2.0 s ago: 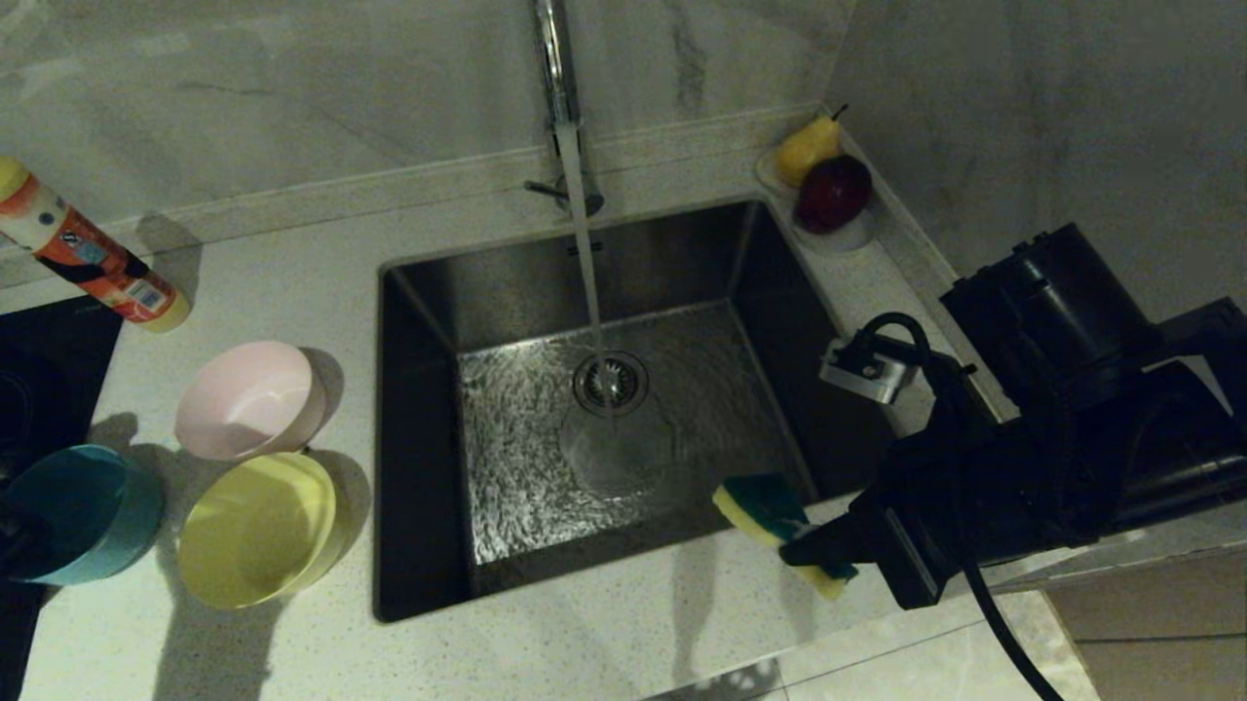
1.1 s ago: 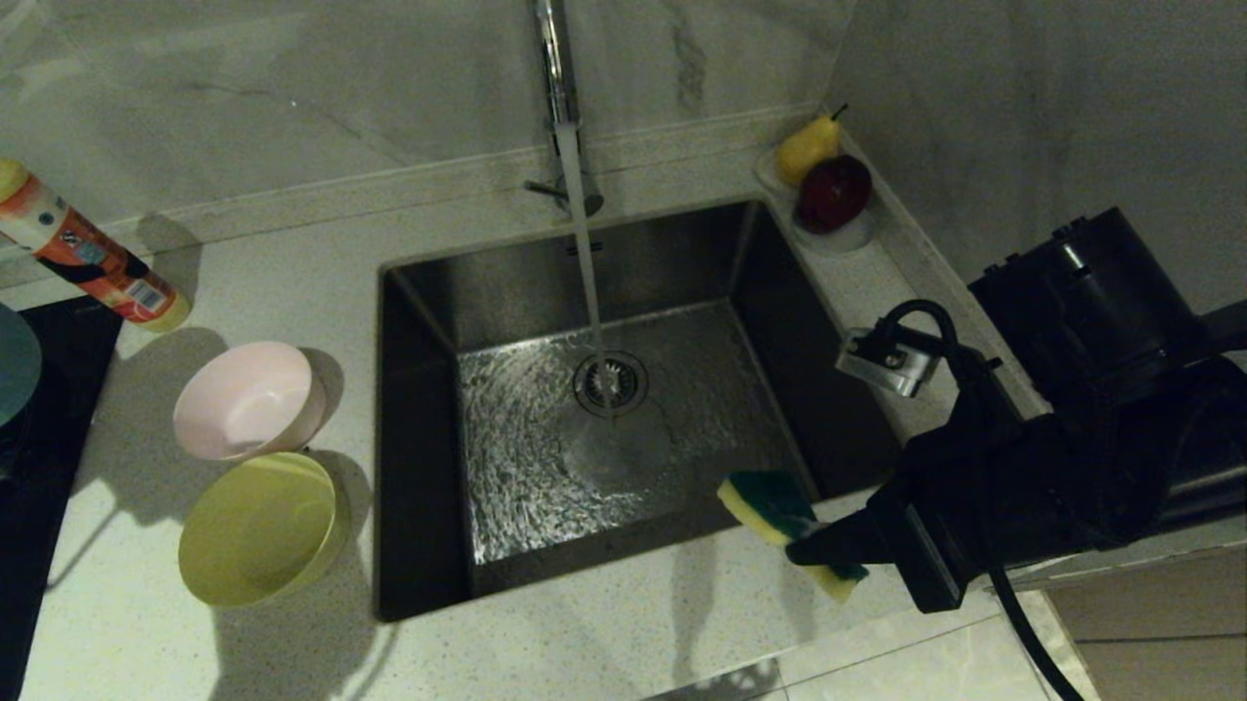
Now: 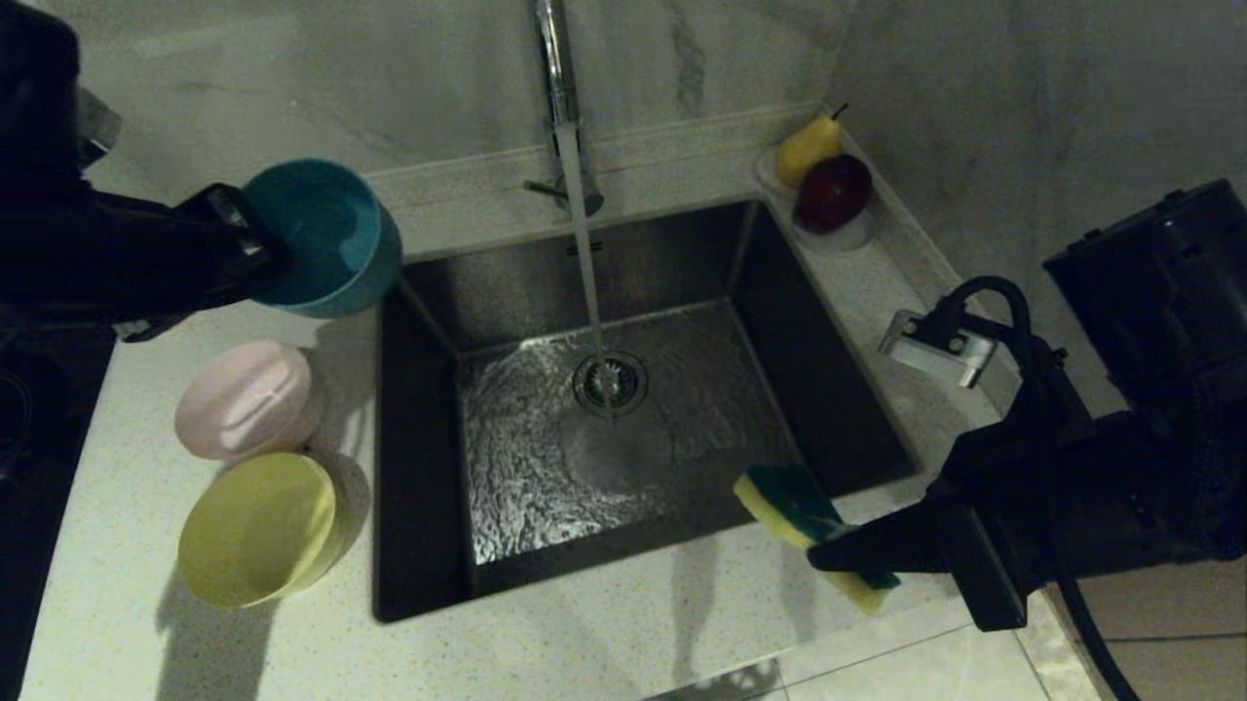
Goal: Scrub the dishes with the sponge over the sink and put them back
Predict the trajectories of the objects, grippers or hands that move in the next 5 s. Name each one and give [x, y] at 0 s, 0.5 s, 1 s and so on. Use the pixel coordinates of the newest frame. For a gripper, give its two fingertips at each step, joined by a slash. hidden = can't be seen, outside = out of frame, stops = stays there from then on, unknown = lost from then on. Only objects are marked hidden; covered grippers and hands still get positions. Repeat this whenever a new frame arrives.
teal bowl: [319, 238] [478, 268] [557, 295] [573, 307] [575, 312] [569, 304] [531, 263] [454, 177] [391, 95] [335, 17] [321, 0]
yellow and green sponge: [816, 537] [836, 523] [857, 518] [872, 514] [884, 515] [889, 519] [890, 518] [889, 507] [894, 502] [902, 502] [908, 508]
robot's left gripper: [269, 272]/[273, 270] [438, 300]/[441, 298] [507, 314]/[510, 313] [523, 324]/[526, 322] [522, 327]/[525, 326] [521, 324]/[524, 323] [476, 278]/[480, 277] [393, 199]/[397, 197] [333, 119]/[337, 118] [248, 11]/[253, 9] outside
robot's right gripper: [815, 566]/[817, 564] [833, 556]/[834, 554] [853, 549]/[854, 547] [866, 545]/[867, 543] [880, 545]/[881, 543] [882, 554]/[883, 553] [886, 550]/[887, 548] [882, 533]/[883, 531] [882, 536]/[883, 535] [895, 535]/[896, 533] [900, 541]/[901, 539]

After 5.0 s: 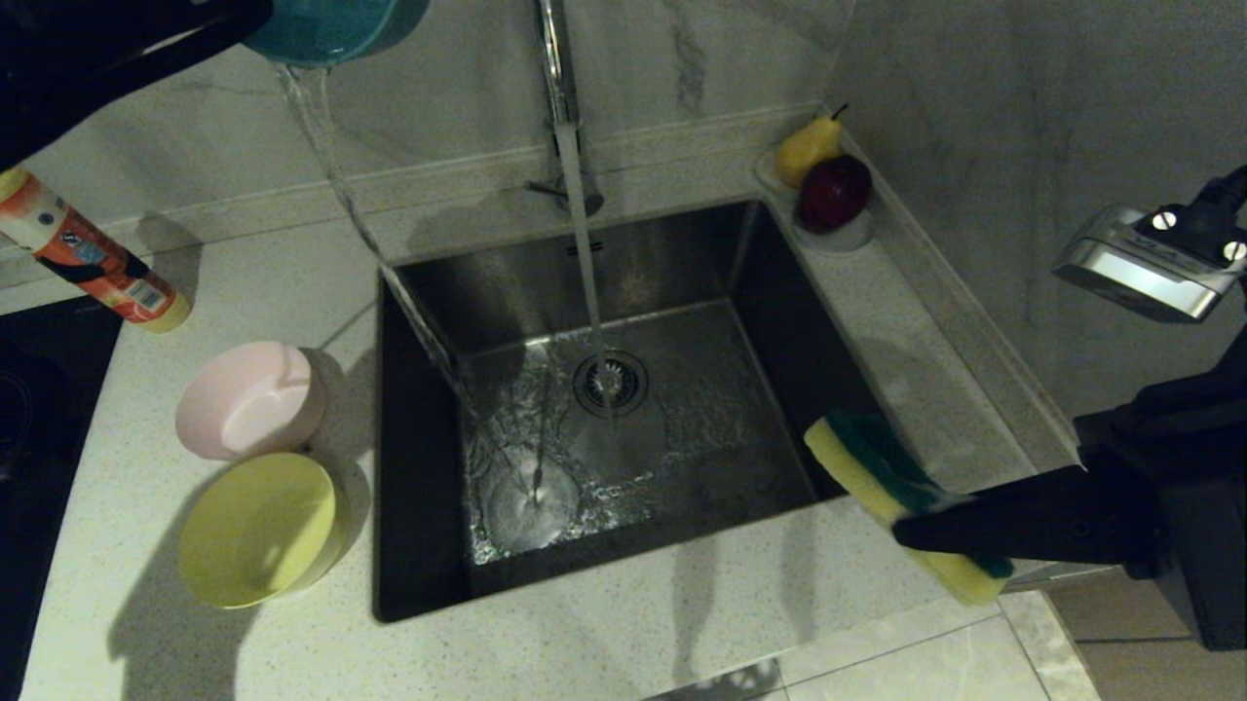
teal bowl: [321, 0] [294, 0] [234, 0] [279, 87] [394, 232] [462, 351] [507, 345] [510, 354] [507, 366] [528, 397] [545, 421]
yellow and green sponge: [908, 508] [901, 517] [895, 518] [896, 500] [900, 471] [846, 440] [657, 477] [608, 485] [582, 487] [593, 449] [603, 419]
robot's left gripper: outside outside outside outside [345, 204]/[350, 204] [417, 352]/[421, 352] [456, 333]/[460, 333] [469, 342]/[473, 343] [453, 318]/[458, 320] [474, 334]/[478, 336] [493, 363]/[497, 365]
robot's right gripper: [900, 541]/[901, 539] [894, 550]/[894, 548] [887, 549]/[887, 548] [886, 550]/[887, 548] [888, 514]/[888, 512] [843, 488]/[843, 487] [636, 510]/[639, 509] [599, 536]/[601, 536] [575, 521]/[577, 521] [576, 459]/[578, 460] [590, 428]/[592, 429]

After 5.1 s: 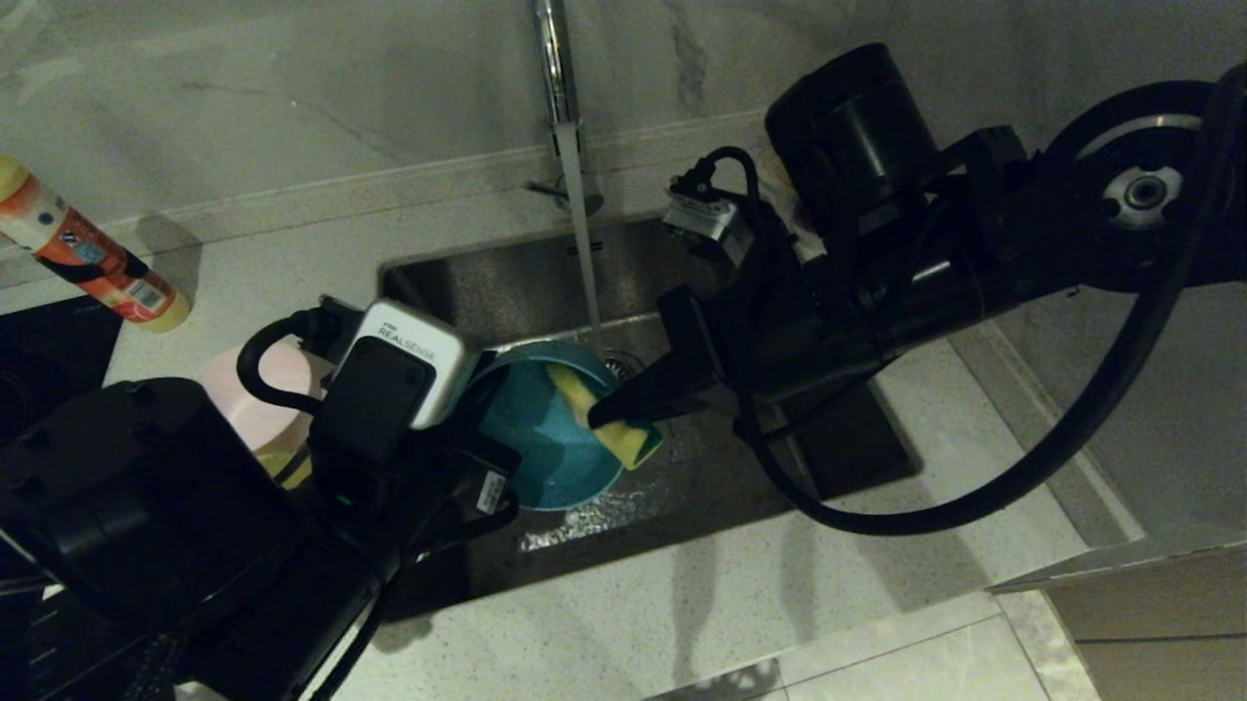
yellow and green sponge: [604, 415] [587, 433] [570, 452] [569, 471] [590, 439] [588, 415] [584, 438] [581, 460] [583, 457] [579, 426] [544, 460]
robot's right gripper: [592, 425]/[594, 426] [589, 433]/[591, 433] [565, 460]/[567, 461] [556, 502]/[558, 502] [588, 454]/[590, 454] [565, 407]/[567, 407] [521, 477]/[524, 478] [549, 523]/[551, 523] [576, 474]/[578, 475] [567, 439]/[569, 439] [523, 479]/[525, 479]

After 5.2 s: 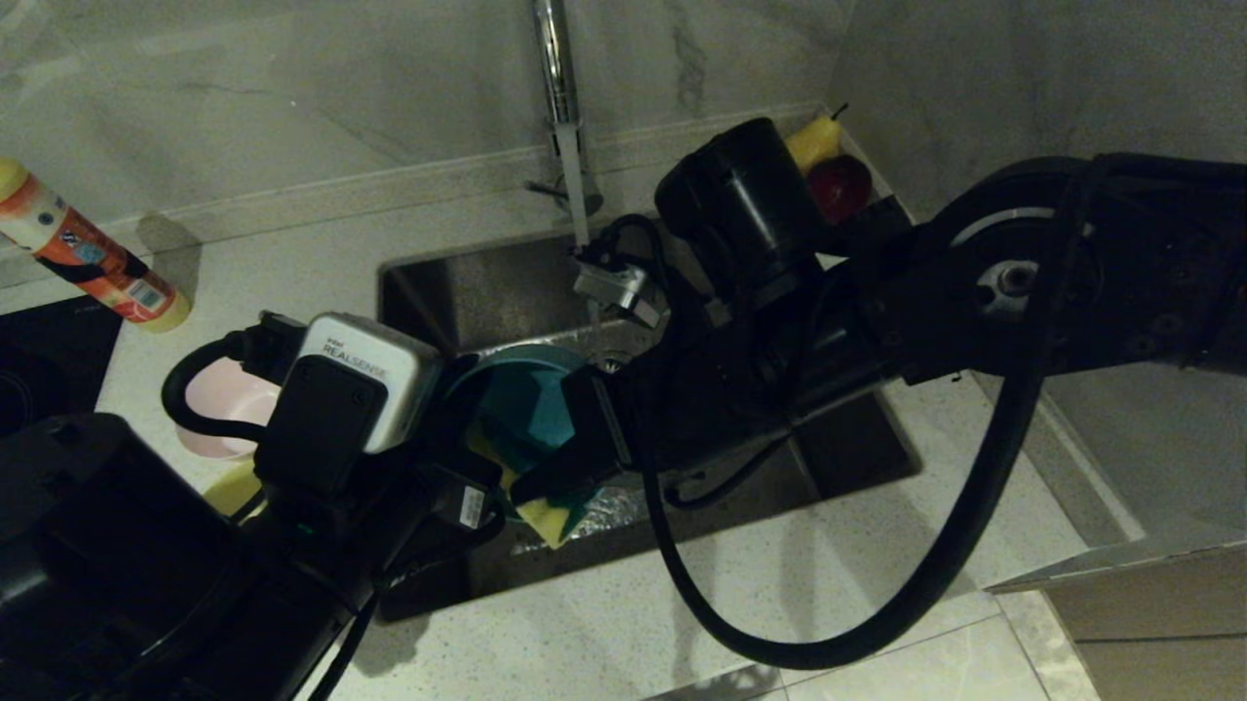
teal bowl: [526, 432] [519, 435] [512, 438] [512, 440] [513, 442] [521, 445] [534, 432] [550, 400] [561, 374] [576, 359] [583, 354]
yellow and green sponge: [526, 485] [548, 480] [571, 475] [578, 431] [614, 404] [750, 354] [871, 327] [920, 335] [914, 347] stops
robot's left gripper: [477, 367]/[481, 369] [473, 369]/[477, 371] [458, 372]/[462, 374] [458, 375]/[462, 377] [461, 377]/[466, 379] [464, 382]/[468, 383] [484, 397]/[488, 397] [501, 392]/[505, 392] [510, 378]/[513, 377] [530, 366]/[533, 365] [536, 356]/[539, 355]
robot's right gripper: [512, 507]/[514, 507] [532, 550]/[535, 550] [563, 500]/[565, 501] [576, 450]/[578, 451] [598, 422]/[600, 423] [701, 390]/[702, 391] [870, 352]/[870, 354] [910, 375]/[910, 377] [896, 374]/[896, 375] stops

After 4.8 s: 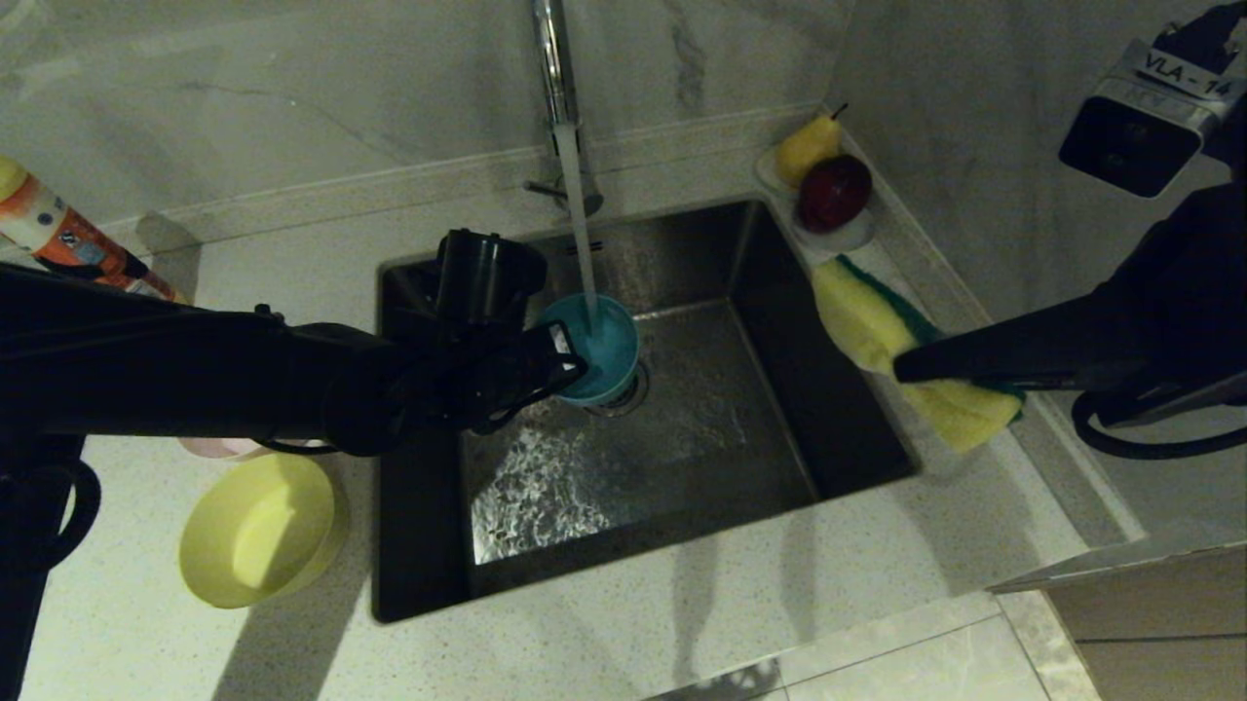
teal bowl: [585, 350] [580, 359] [573, 364] [552, 346] [532, 327] [510, 306] [468, 243] [413, 161] [339, 75] [277, 25] [269, 43]
yellow and green sponge: [918, 352] [918, 352] [920, 352] [917, 360] [914, 368] [912, 377] [912, 388] [896, 428] [875, 442] [859, 445] [854, 443]
robot's left gripper: [538, 358]/[541, 357] [532, 367]/[535, 366] [525, 371]/[528, 370] [521, 372]/[524, 371] [495, 376]/[499, 375] [455, 309]/[458, 308] [405, 229]/[409, 229] [349, 153]/[354, 152] [272, 52]/[278, 51] outside outside
robot's right gripper: [900, 379]/[900, 380] [899, 378]/[899, 379] [902, 379]/[902, 380] [903, 379]/[902, 380] [899, 388]/[898, 389] [896, 401]/[896, 402] [896, 412]/[896, 413] [884, 448]/[884, 449] [862, 470]/[862, 471] [852, 474]/[853, 475] [844, 463]/[844, 463]

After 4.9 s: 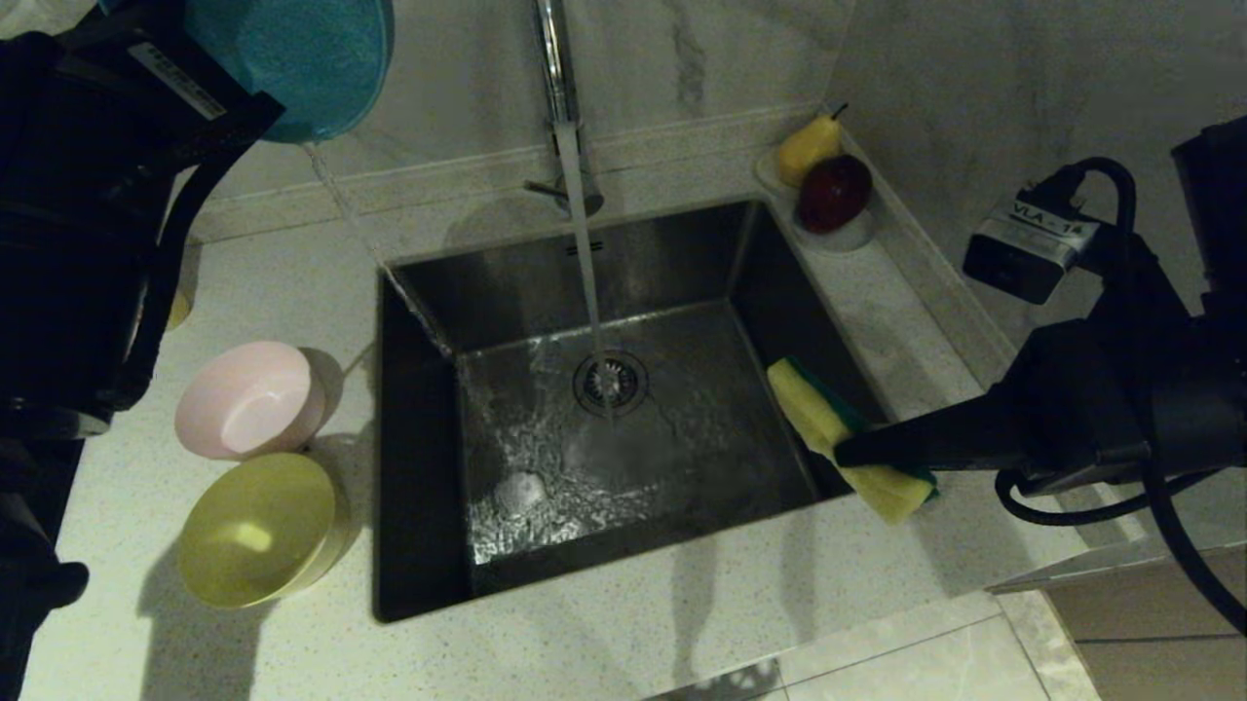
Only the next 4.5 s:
teal bowl: [253, 16] [313, 118] [388, 284] [331, 348] [181, 322] [51, 327] [3, 360] hidden hidden hidden
yellow and green sponge: [850, 440] [867, 450] [898, 477] [917, 509] [923, 539] [920, 555] [919, 565] [922, 571] stops
robot's left gripper: outside [206, 55]/[212, 53] [336, 277]/[341, 277] [349, 367]/[353, 366] [145, 353]/[150, 351] outside outside outside outside outside
robot's right gripper: [842, 464]/[843, 464] [853, 472]/[854, 472] [887, 498]/[887, 498] [916, 534]/[916, 534] [920, 565]/[921, 565] [909, 581]/[910, 581] [909, 588]/[910, 588] [912, 596]/[912, 596] stops

